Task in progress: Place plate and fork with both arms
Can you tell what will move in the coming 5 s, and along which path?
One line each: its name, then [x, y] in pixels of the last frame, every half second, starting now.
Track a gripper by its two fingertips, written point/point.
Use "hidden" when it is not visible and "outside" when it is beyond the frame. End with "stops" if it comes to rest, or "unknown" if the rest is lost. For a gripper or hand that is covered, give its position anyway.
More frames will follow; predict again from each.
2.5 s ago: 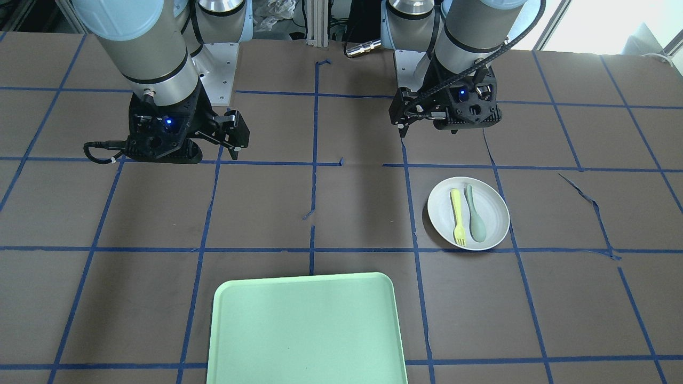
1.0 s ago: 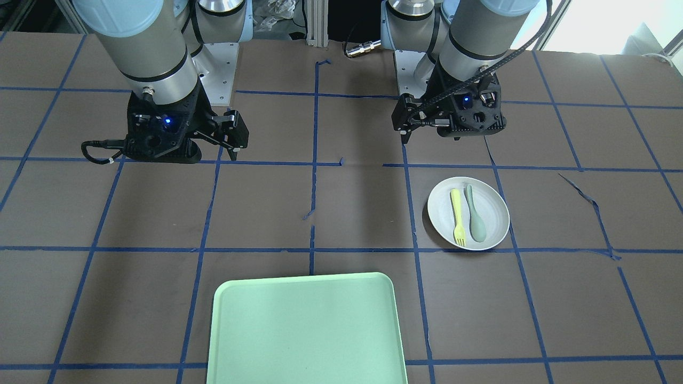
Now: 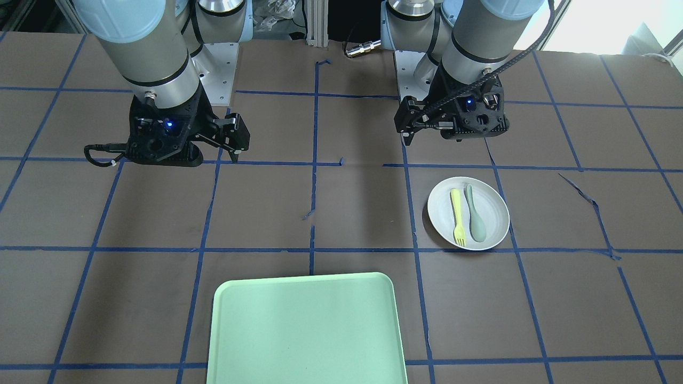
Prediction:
white round plate: [468, 213] [468, 213] [468, 213] [468, 213] [469, 214] [473, 217] [465, 227] [414, 265] [364, 303] [322, 334] [315, 335]
yellow plastic fork: [458, 217] [458, 217] [458, 217] [458, 217] [458, 217] [462, 221] [454, 233] [404, 271] [354, 310] [312, 341] [305, 342]
pale green spoon: [475, 214] [475, 214] [475, 214] [475, 214] [476, 215] [480, 218] [472, 228] [422, 266] [372, 304] [330, 335] [323, 336]
robot's left gripper: [456, 139]/[409, 143] [517, 167]/[475, 171] [534, 195]/[499, 199] [522, 206]/[494, 208] [511, 208]/[490, 208] [504, 210]/[501, 210] [510, 212]/[508, 212] [479, 236]/[477, 236] [414, 289]/[412, 289] [363, 325]/[362, 325] [350, 328]/[347, 328]

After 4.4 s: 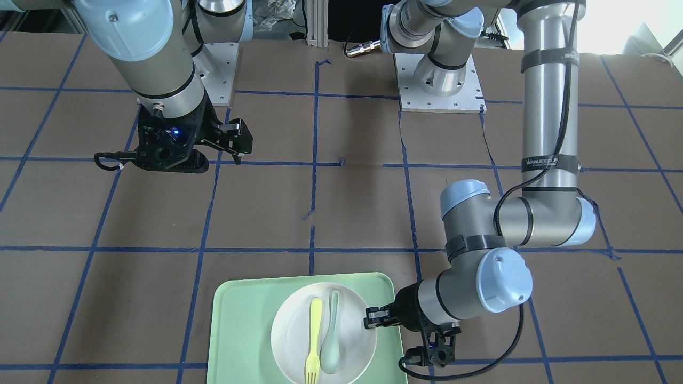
white round plate: [323, 334] [316, 335] [309, 335] [302, 336] stops
yellow plastic fork: [314, 341] [307, 342] [300, 342] [293, 342] [292, 342] [292, 342] [292, 342] [292, 342] [292, 342] [289, 342] [267, 339]
pale green spoon: [332, 335] [324, 336] [317, 337] [310, 338] stops
robot's left gripper: [370, 321]/[369, 322] [351, 328]/[349, 328] [363, 333]/[345, 333] [448, 288]/[405, 283] [517, 208]/[468, 200] [514, 196]/[466, 188] [512, 195]/[465, 188] [511, 197]/[464, 189] [511, 197]/[464, 189] [513, 197]/[467, 190] [521, 197]/[475, 191]
robot's right gripper: [238, 161]/[187, 158] [238, 161]/[187, 159] [239, 195]/[186, 193] [249, 269]/[199, 266] [283, 321]/[245, 315] [301, 342]/[269, 334] [303, 340]/[283, 335] [308, 336]/[288, 330] [306, 332]/[286, 327] [299, 329]/[291, 326] [294, 325]/[289, 323]

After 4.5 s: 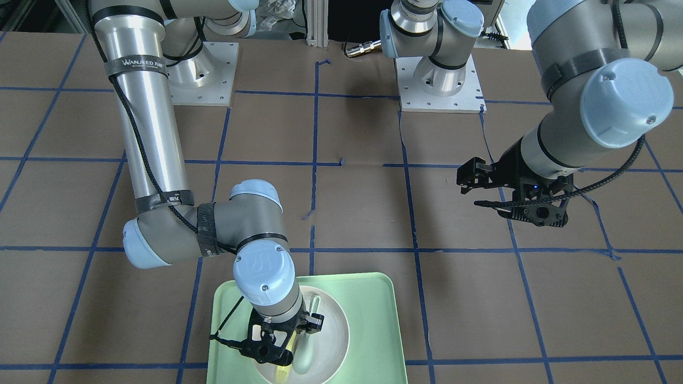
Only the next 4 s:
yellow plastic fork: [289, 342] [265, 339] [240, 336] [233, 334] [241, 333] stops
robot's left gripper: [514, 197]/[468, 190] [521, 197]/[475, 191] [521, 195]/[475, 188] [520, 193]/[473, 187] [519, 193]/[473, 187] [518, 186]/[471, 180] [506, 177]/[459, 175] [474, 176]/[429, 178] [474, 168]/[428, 171]
robot's right gripper: [299, 329]/[291, 327] [293, 324]/[287, 322] [248, 319]/[242, 319] [239, 314]/[234, 315] [239, 319]/[231, 321] [233, 306]/[194, 311] [220, 218]/[170, 223] [208, 155]/[154, 157] [217, 151]/[164, 151]

